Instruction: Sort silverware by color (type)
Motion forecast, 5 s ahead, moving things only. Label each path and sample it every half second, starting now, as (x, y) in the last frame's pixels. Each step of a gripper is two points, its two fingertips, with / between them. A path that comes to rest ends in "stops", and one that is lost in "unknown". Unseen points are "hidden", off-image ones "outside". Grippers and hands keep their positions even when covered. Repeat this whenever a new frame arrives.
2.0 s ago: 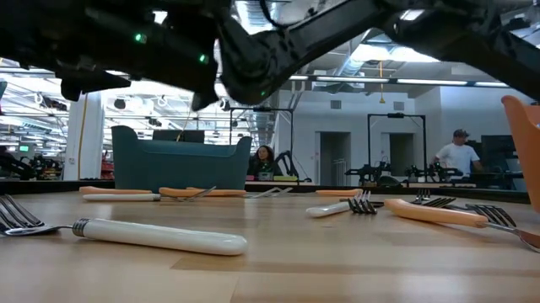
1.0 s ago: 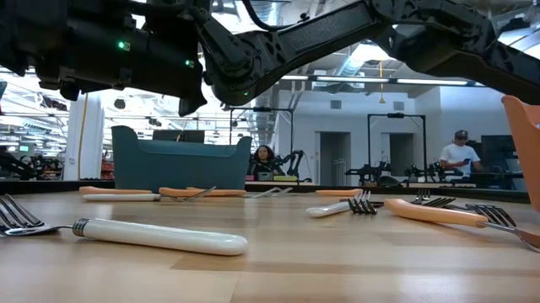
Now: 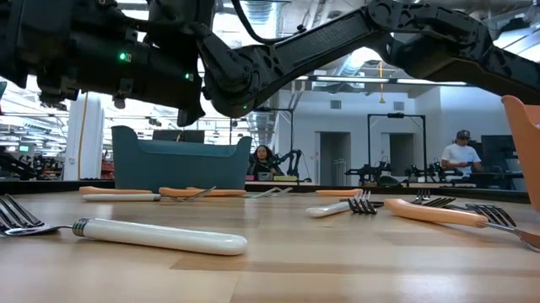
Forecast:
right gripper: outside outside outside outside outside (105, 36)/(109, 42) (195, 124)/(199, 119) (313, 153)/(316, 147) (404, 174)/(410, 167) (427, 196)/(447, 192) (432, 208)/(458, 204)

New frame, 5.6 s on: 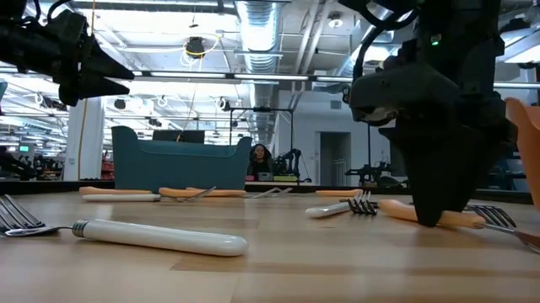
orange-handled fork: (460, 221) (452, 217) (424, 192) (385, 179) (338, 158) (285, 129) (241, 105) (196, 71) (199, 79) (202, 88) (206, 90)
all-metal fork: (368, 206) (361, 207) (354, 206) stops
right gripper: (429, 226)/(454, 214) (435, 225)/(446, 221) (402, 200)/(411, 194) (356, 185)/(364, 179) (307, 161)/(315, 156) (261, 127)/(267, 126) (221, 96)/(228, 95) (183, 54)/(191, 56) (189, 66)/(196, 68) (195, 78)/(201, 79) (199, 82)/(205, 82)

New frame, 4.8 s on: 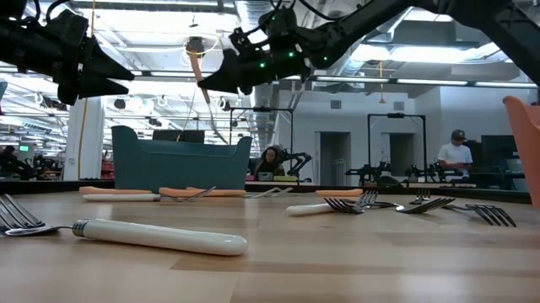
orange-handled fork: (205, 93) (209, 85) (198, 107) (200, 120) (201, 129) hidden hidden hidden hidden hidden hidden
right gripper: (197, 84)/(203, 84) (202, 78)/(207, 78) (191, 94)/(197, 95) (192, 109)/(198, 109) (192, 119)/(198, 119) (192, 127)/(203, 129) (195, 106)/(205, 110) (235, 54)/(239, 63) (285, 39)/(287, 50) (334, 60)/(334, 65) (338, 88)/(337, 86)

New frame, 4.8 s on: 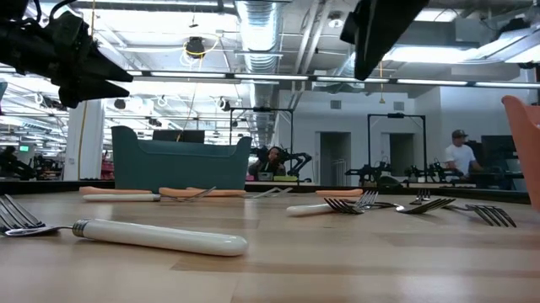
right gripper: (361, 80)/(358, 77) (304, 100)/(305, 99) (247, 120)/(253, 121) (226, 133)/(233, 134) (256, 151)/(259, 150) (313, 174)/(317, 173) (345, 176)/(359, 176) (367, 173)/(382, 172) (386, 179)/(403, 180) (387, 188)/(404, 190) (383, 197)/(401, 200)

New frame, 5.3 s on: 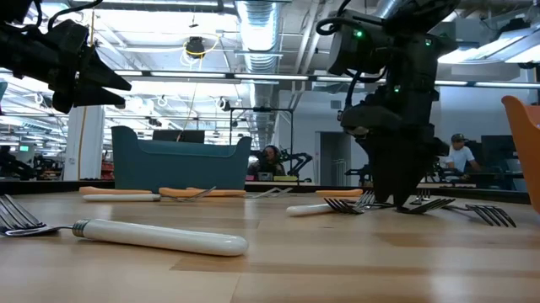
all-metal fork: (407, 205) (408, 206) (410, 206) (411, 206) (411, 204) (397, 194) (368, 173) (345, 150) (354, 140) (356, 123) (349, 92)
white-handled fork: (327, 207) (327, 207) (327, 207) (327, 207) (325, 207) (316, 208) stops
right gripper: (381, 203)/(398, 206) (384, 205)/(398, 207) (388, 206)/(398, 207) (392, 208)/(398, 207) (393, 207)/(398, 206) (383, 198)/(388, 197) (357, 175)/(361, 174) (336, 152)/(341, 150) (347, 144)/(351, 142) (350, 127)/(354, 124) (342, 97)/(346, 94)

